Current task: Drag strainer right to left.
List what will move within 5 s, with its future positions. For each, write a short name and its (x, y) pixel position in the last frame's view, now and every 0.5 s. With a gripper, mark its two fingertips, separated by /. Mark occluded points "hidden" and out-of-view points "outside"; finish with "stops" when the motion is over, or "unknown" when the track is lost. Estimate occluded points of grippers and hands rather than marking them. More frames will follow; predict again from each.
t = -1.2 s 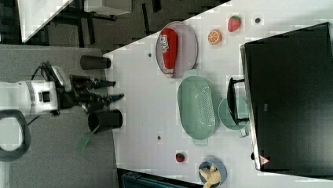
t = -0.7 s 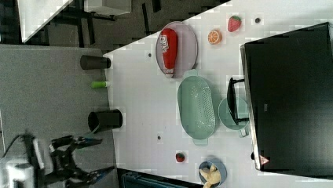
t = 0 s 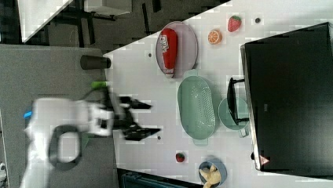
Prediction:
green oval strainer: (197, 107) (196, 108) (195, 108) (192, 110) (185, 112) (178, 115) (168, 117) (158, 117) (149, 118) (143, 119) (140, 119)
black robot gripper: (152, 106)/(161, 129) (169, 105)/(176, 127) (186, 104)/(191, 124) (192, 104)/(196, 124) (184, 107)/(187, 126) (175, 109)/(178, 128) (166, 109)/(168, 127) (156, 109)/(158, 126) (147, 110)/(148, 127) (140, 111)/(141, 128) (134, 113)/(136, 129)

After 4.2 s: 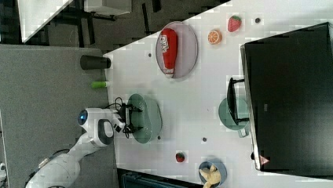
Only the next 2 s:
green oval strainer: (144, 118) (141, 119) (138, 119) stops
black robot gripper: (143, 111)/(144, 127) (137, 112)/(139, 128) (132, 114)/(134, 130) (125, 112)/(129, 128) (107, 85)/(119, 107)

